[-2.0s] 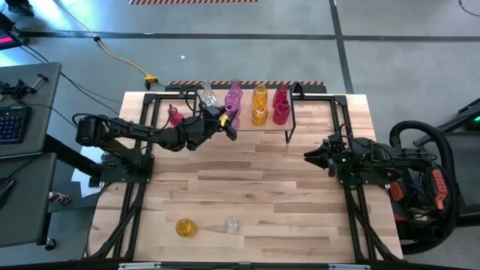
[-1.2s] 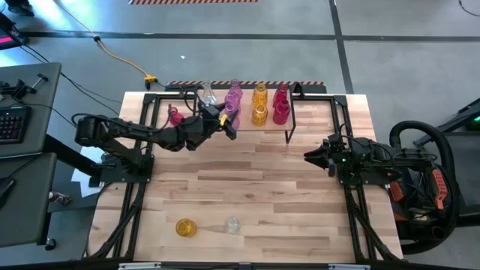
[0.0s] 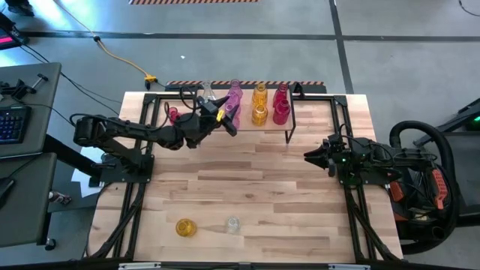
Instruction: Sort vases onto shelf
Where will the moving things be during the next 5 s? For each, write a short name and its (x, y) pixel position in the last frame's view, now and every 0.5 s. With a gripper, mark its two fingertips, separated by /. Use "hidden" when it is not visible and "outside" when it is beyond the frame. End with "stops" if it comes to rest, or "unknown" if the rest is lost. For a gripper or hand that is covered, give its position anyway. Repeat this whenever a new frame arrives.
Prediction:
robot's left gripper: (230, 96)/(239, 103) (224, 89)/(233, 97) (226, 112)/(230, 124) (232, 129)/(235, 140) (234, 131)/(237, 140) (233, 128)/(236, 137) (233, 127)/(236, 136) (227, 124)/(230, 134) (204, 118)/(207, 128) (187, 122)/(190, 131) (178, 125)/(181, 134)

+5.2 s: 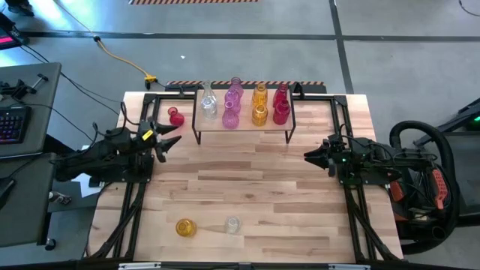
robot's left gripper: (179, 127)/(182, 136) (181, 134)/(183, 143) (182, 137)/(183, 146) (182, 137)/(183, 146) (182, 137)/(183, 144) (182, 138)/(183, 144) (182, 138)/(183, 144) (182, 138)/(183, 145) stops
robot's right gripper: (304, 159)/(304, 156) (304, 159)/(304, 156) (304, 159)/(304, 156) (304, 160)/(304, 156) (305, 146)/(305, 145) (308, 138)/(307, 138) (298, 135)/(296, 135) (261, 157)/(262, 155) (240, 192)/(244, 190) (234, 213)/(238, 210) (236, 219)/(241, 216)

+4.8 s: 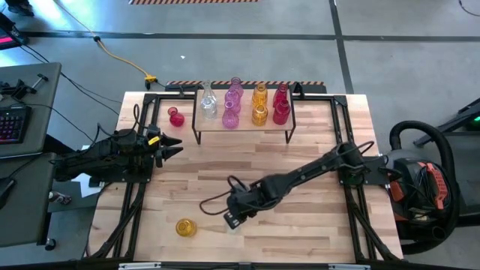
clear glass vase: (233, 225) (233, 225) (233, 225) (233, 225) (233, 225) (233, 224) hidden hidden hidden (209, 178) (212, 174)
robot's left gripper: (182, 142)/(183, 148) (182, 142)/(183, 148) (182, 142)/(183, 148) (182, 142)/(183, 148) (182, 142)/(183, 148) (182, 142)/(183, 148) (183, 144)/(183, 150) (183, 149)/(182, 156) (185, 152)/(181, 159) (197, 156)/(193, 164) (211, 155)/(208, 164)
robot's right gripper: (236, 218)/(240, 215) (235, 218)/(239, 215) (230, 221)/(234, 219) (233, 222)/(237, 219) (233, 222)/(236, 220) (234, 220)/(234, 220) (228, 211)/(228, 211) (222, 206)/(222, 206) (217, 185)/(217, 185) (216, 172)/(216, 172) (219, 163)/(219, 163)

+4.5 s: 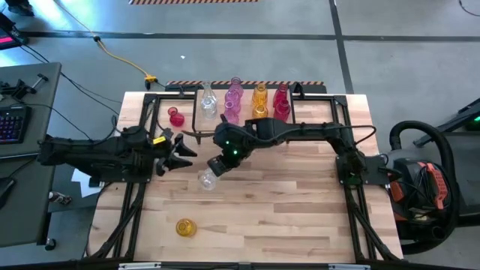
clear glass vase: (209, 178) (212, 174) (214, 170) (216, 169) (217, 170) (217, 171) (218, 171) (217, 173) (215, 175) (214, 170) (209, 152)
robot's left gripper: (197, 156)/(193, 164) (211, 155)/(208, 164) (222, 156)/(220, 165) (224, 158)/(222, 165) (224, 159)/(223, 164) (223, 161)/(222, 166) (223, 161)/(222, 166) (223, 164)/(222, 169) (221, 168)/(220, 173) (221, 165)/(220, 169) (211, 142)/(212, 146)
robot's right gripper: (216, 172)/(216, 172) (219, 163)/(219, 163) (220, 160)/(220, 160) (220, 160)/(220, 160) (220, 160)/(220, 160) (220, 161)/(221, 160) (219, 160)/(222, 158) (220, 162)/(222, 161) (219, 161)/(222, 159) (220, 166)/(223, 164) (228, 161)/(230, 159)

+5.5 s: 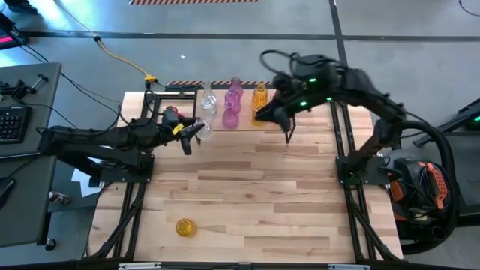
clear glass vase: (203, 129) (205, 131) (207, 129) (209, 126) (210, 124) stops
robot's right gripper: (254, 120)/(255, 117) (299, 96)/(301, 91) (318, 115)/(319, 110) (318, 142)/(316, 137) (309, 150)/(307, 146) (303, 151)/(302, 148) stops

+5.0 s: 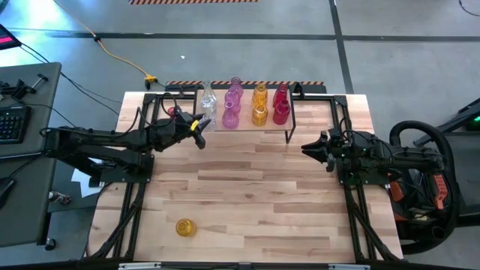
robot's left gripper: (207, 115)/(211, 119) (207, 114)/(210, 117) (207, 114)/(210, 118) (207, 113)/(211, 117) (208, 112)/(213, 117) (206, 109)/(213, 116) (207, 107)/(212, 114) (214, 129)/(216, 137) (214, 131)/(218, 138) (214, 128)/(218, 135) (213, 127)/(217, 134)

